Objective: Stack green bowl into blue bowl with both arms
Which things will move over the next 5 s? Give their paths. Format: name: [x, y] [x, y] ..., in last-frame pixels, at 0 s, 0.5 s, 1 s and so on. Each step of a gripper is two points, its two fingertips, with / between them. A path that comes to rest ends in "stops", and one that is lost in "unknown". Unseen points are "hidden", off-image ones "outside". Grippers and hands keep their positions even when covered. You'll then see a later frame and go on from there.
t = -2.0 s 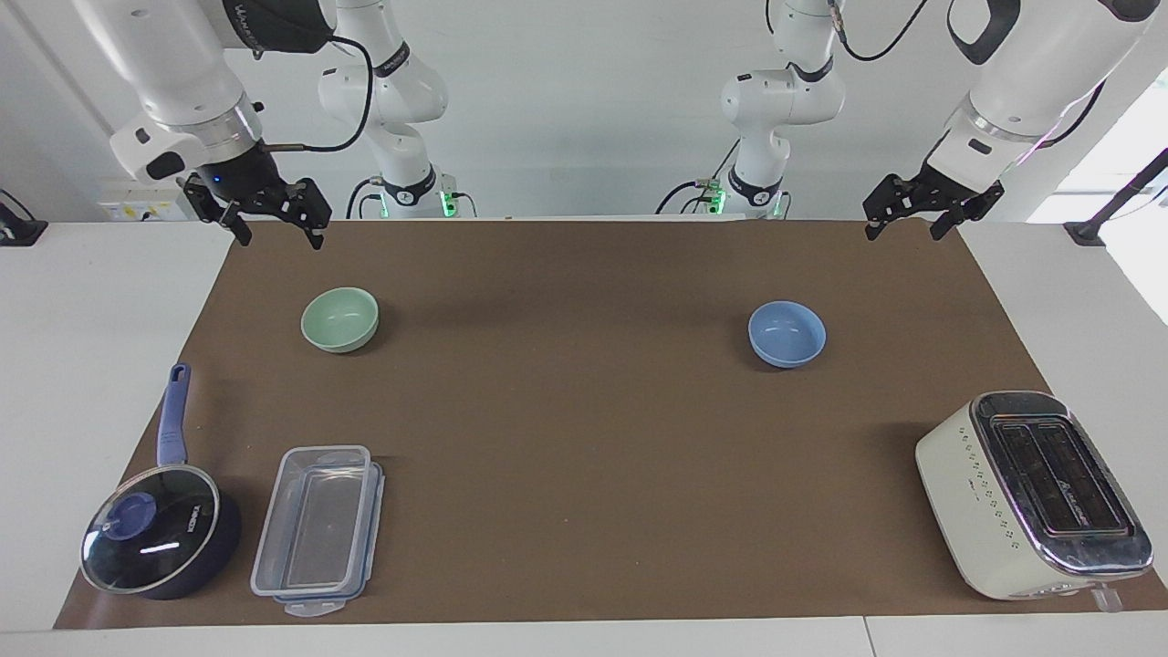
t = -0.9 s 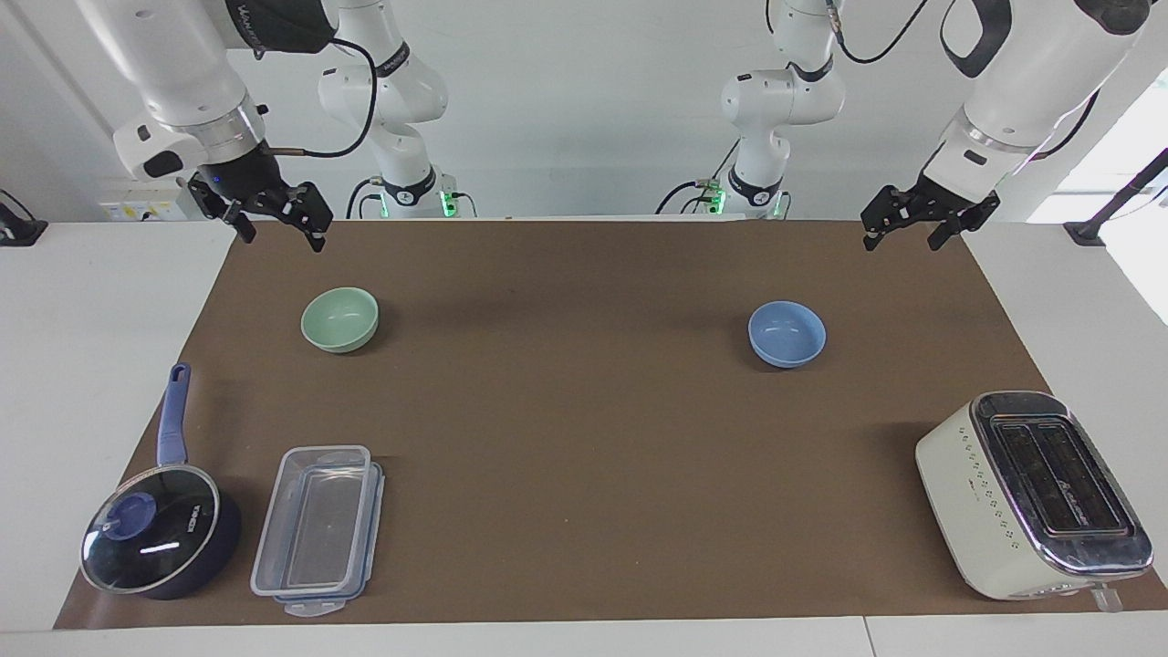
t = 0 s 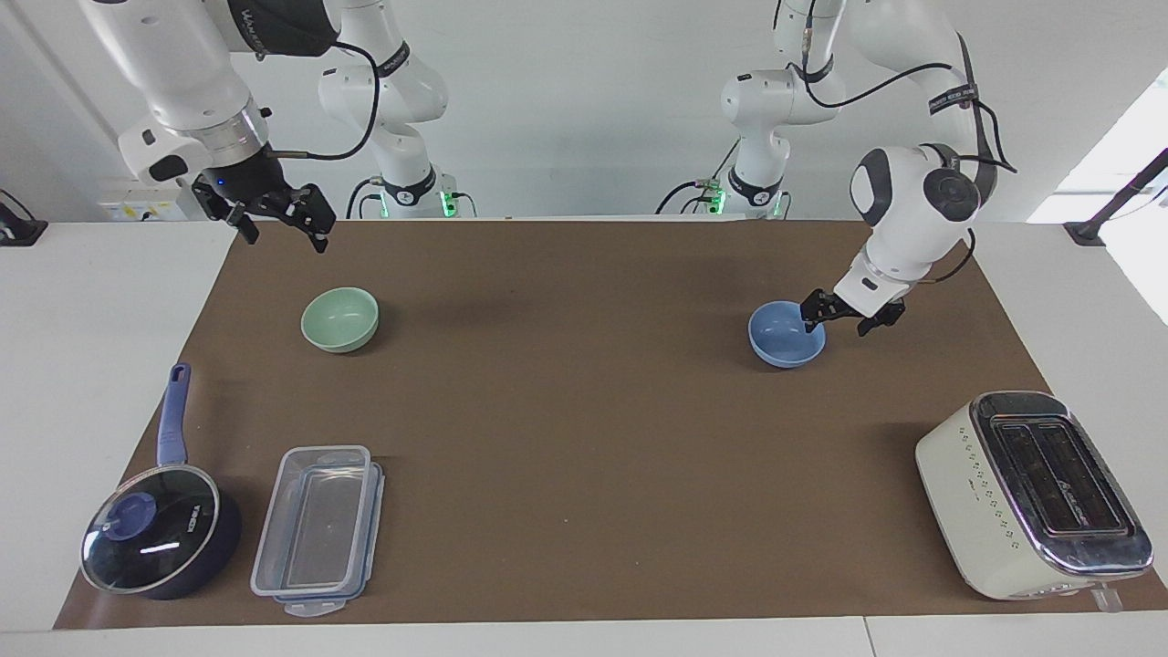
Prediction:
green bowl: [339, 319] [339, 319] [339, 319] [339, 319] [339, 319] [340, 318] [340, 315] [334, 313] [379, 318] [496, 316] [552, 311]
blue bowl: [787, 334] [787, 334] [785, 334] [772, 333] [709, 326] [607, 315] [585, 318] stops
robot's left gripper: [810, 329]/[859, 331] [800, 328]/[843, 331] [797, 329]/[828, 332] [812, 333]/[814, 333] [739, 328]/[741, 328] [626, 311]/[628, 311] [615, 319]/[617, 319] [604, 317]/[622, 318] [712, 299]/[762, 296] [863, 267]/[918, 263] [873, 228]/[932, 226]
robot's right gripper: [256, 239]/[320, 248] [232, 264]/[291, 270] [264, 289]/[317, 291] [266, 317]/[316, 319] [272, 324]/[320, 324] [288, 323]/[327, 323] [313, 321]/[317, 321] [298, 317]/[301, 317] [342, 324]/[345, 324] [471, 319]/[474, 318] [523, 318]/[526, 318]

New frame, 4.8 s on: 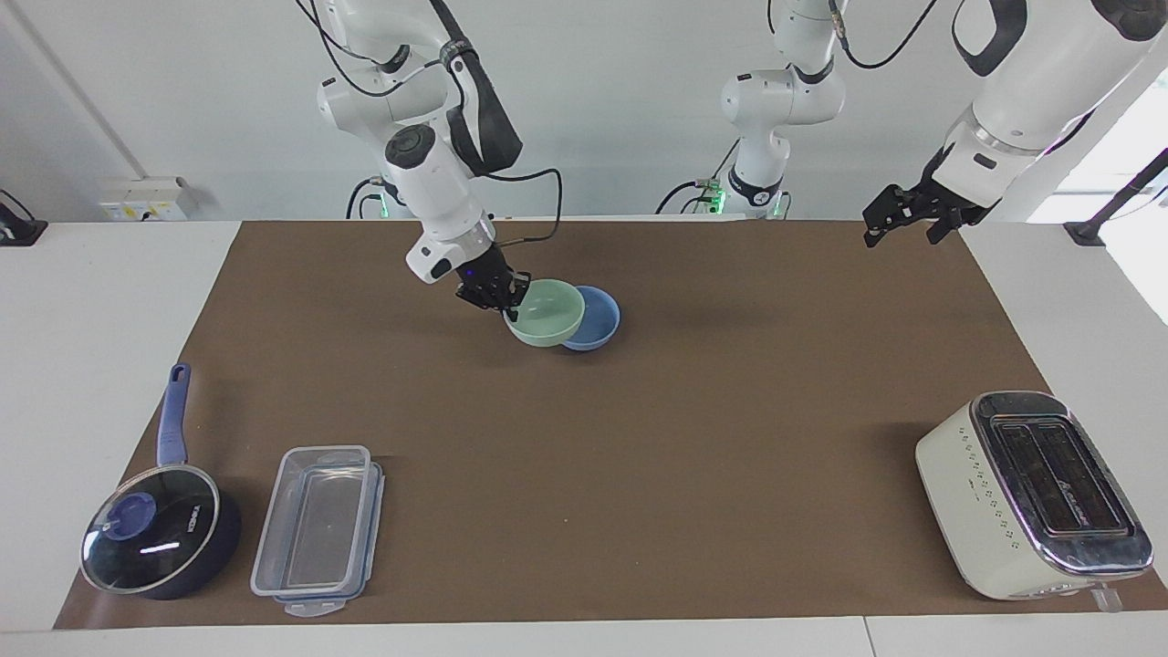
green bowl: [544, 312] [569, 308] [575, 306] [585, 304] [588, 303] [586, 303] [584, 309] stops
robot's left gripper: [874, 240]/[932, 236] [862, 216]/[920, 215] [864, 225]/[923, 224] stops
robot's right gripper: [513, 319]/[515, 319] [536, 314]/[539, 314] [545, 311]/[547, 311] [556, 308]/[559, 308] [555, 308]/[558, 308] [553, 309]/[556, 309] [540, 309]/[568, 307] [459, 318]/[506, 319] [349, 312]/[402, 315] [285, 275]/[345, 278] [270, 253]/[333, 257]

